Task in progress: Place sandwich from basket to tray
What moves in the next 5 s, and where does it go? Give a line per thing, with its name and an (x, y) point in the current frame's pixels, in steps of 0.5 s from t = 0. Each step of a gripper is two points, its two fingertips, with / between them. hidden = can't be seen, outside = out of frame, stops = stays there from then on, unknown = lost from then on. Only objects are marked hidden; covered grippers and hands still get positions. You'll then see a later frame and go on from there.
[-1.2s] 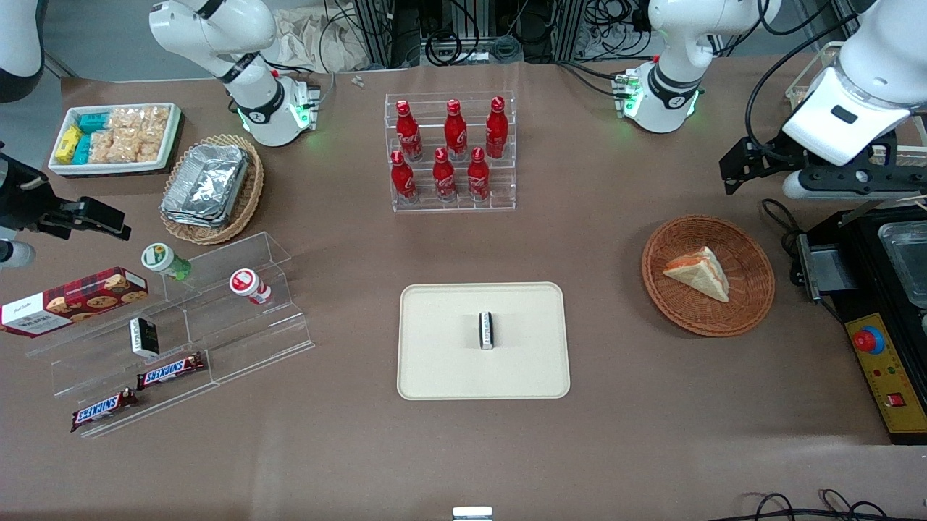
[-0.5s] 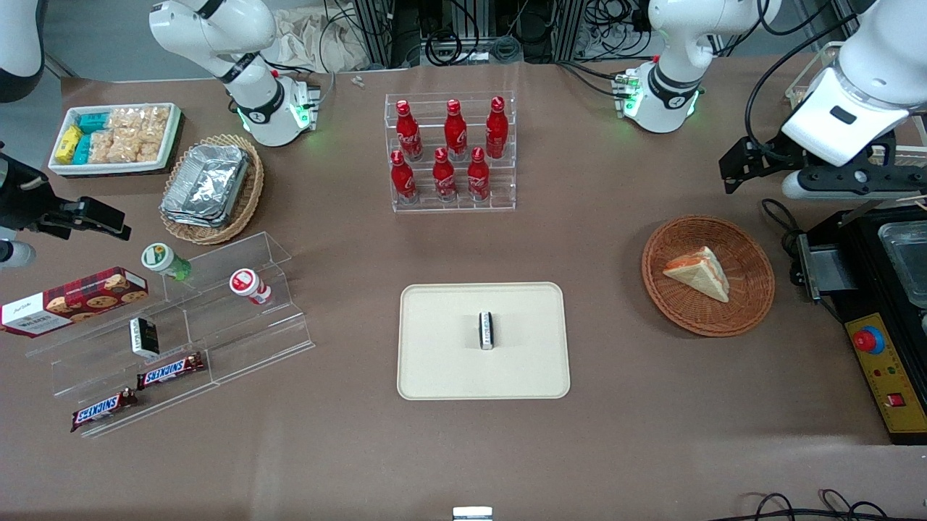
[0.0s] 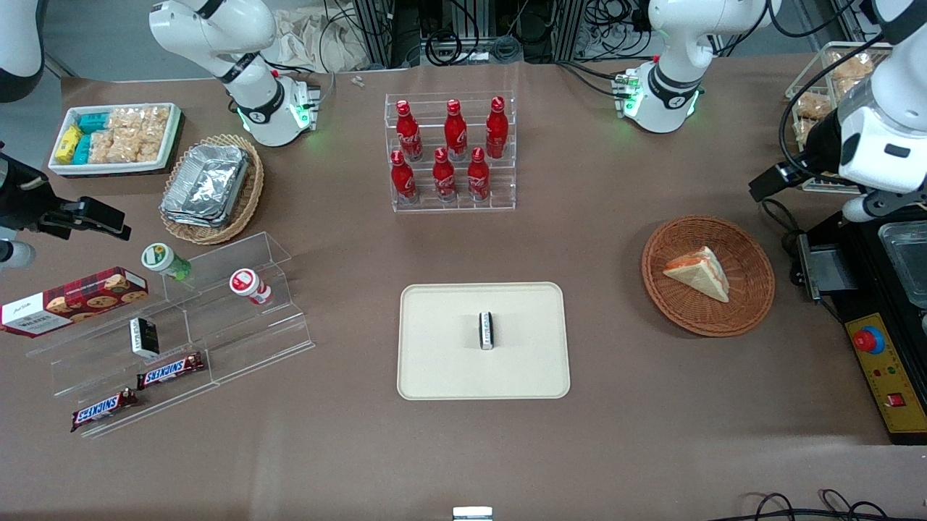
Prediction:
triangular sandwich: (701, 274) (701, 274) (701, 274) (701, 274) (701, 274) (702, 275) (705, 278) (730, 263) (705, 256) (620, 272) (584, 298)
gripper: (756, 198)/(807, 175) (766, 208)/(801, 177) (732, 234)/(755, 202) (705, 257)/(726, 227) (698, 274)/(717, 245) (695, 278)/(708, 255) (699, 280)/(706, 269) (723, 257)/(731, 254) (705, 236)/(716, 237) (596, 244)/(606, 246) (552, 303)/(562, 304)

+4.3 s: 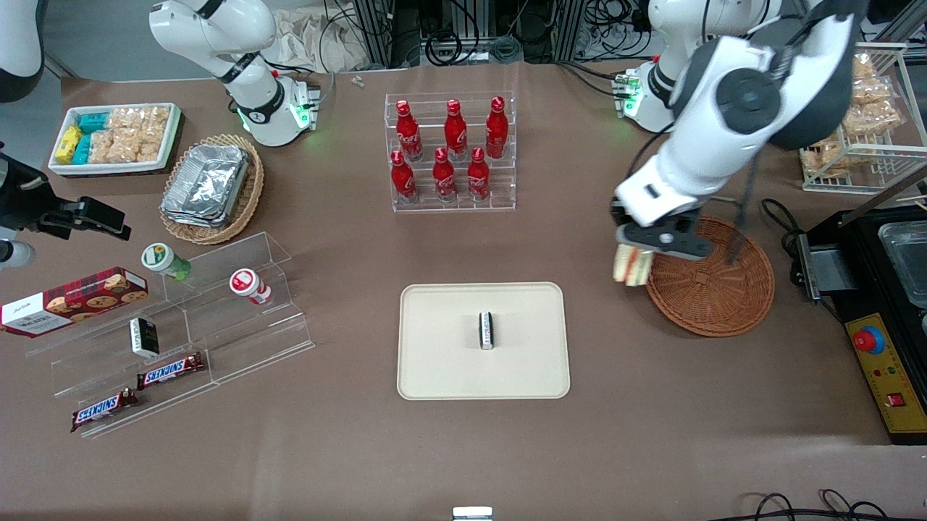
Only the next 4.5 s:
triangular sandwich: (633, 262) (597, 289) (561, 316) (540, 331) hidden hidden (546, 330) stops
gripper: (627, 233)/(637, 235) (566, 286)/(575, 287) (544, 313)/(552, 314) (541, 320)/(549, 321) (532, 322)/(559, 325) (527, 328)/(568, 330) (559, 285)/(610, 283) (697, 234)/(757, 235) (764, 206)/(823, 205) (746, 206)/(805, 204)

